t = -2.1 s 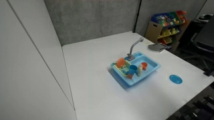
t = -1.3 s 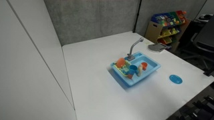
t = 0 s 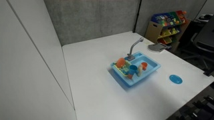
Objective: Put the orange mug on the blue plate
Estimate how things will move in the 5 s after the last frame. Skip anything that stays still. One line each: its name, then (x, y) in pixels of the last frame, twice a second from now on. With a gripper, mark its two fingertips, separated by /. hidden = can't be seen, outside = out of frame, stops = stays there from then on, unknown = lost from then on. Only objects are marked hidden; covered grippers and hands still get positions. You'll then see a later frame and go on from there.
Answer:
gripper: outside (208, 32)/(198, 37) (197, 34)/(186, 38) (188, 33)/(176, 36) (179, 35)/(167, 38) (173, 41)/(162, 44) (171, 46)/(161, 48) (171, 46)/(160, 48) (165, 51)/(156, 53) (161, 55)/(152, 58) (158, 58)/(150, 60)

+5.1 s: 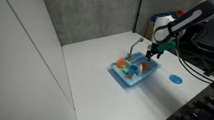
orange mug: (144, 66) (144, 66) (144, 66) (144, 66) (144, 66) (144, 66) (144, 66) (144, 66) (143, 60) (150, 57) (162, 57)
gripper: (158, 58)/(149, 61) (155, 61)/(147, 64) (151, 62)/(143, 64) (152, 61)/(144, 63) (152, 62)/(143, 63) (153, 62)/(144, 64) (152, 64)/(145, 66) (148, 64)/(146, 64) (146, 58)/(145, 58) (153, 55)/(152, 55) (166, 54)/(166, 54)

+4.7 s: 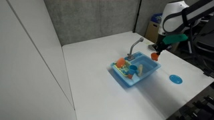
orange mug: (154, 57) (167, 57) (177, 62) (179, 66) (180, 70) (179, 71) (178, 72) (178, 75) (179, 77) (179, 78) (178, 78)
gripper: (159, 55)/(158, 55) (172, 55)/(171, 55) (182, 61)/(182, 61) (187, 66)/(186, 66) (185, 69)/(184, 69) (183, 69)/(183, 69) (182, 70)/(181, 70) (183, 74)/(182, 74) (184, 75)/(183, 75) (183, 76)/(182, 76) (181, 77)/(181, 77)

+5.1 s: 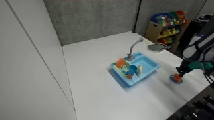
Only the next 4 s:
gripper: (181, 76)/(180, 77) (186, 73)/(178, 74) (187, 69)/(176, 70) (185, 64)/(173, 66) (186, 56)/(174, 58) (189, 45)/(178, 48) (199, 38)/(189, 41) outside/(205, 33) outside

